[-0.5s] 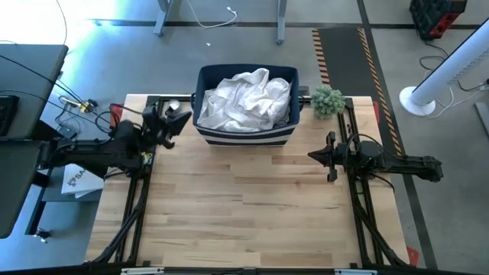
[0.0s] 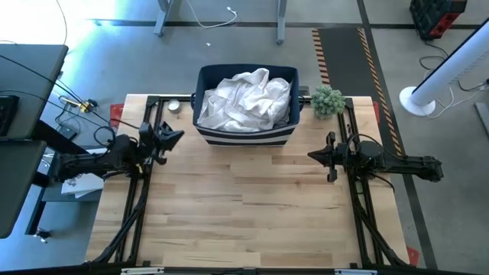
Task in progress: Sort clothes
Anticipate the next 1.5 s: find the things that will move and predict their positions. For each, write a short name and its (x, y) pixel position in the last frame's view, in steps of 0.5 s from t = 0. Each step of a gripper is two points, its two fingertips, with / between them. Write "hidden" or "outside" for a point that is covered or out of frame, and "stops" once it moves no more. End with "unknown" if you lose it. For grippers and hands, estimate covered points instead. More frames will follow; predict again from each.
robot's left gripper: (183, 132)/(183, 132) (193, 152)/(193, 152) stops

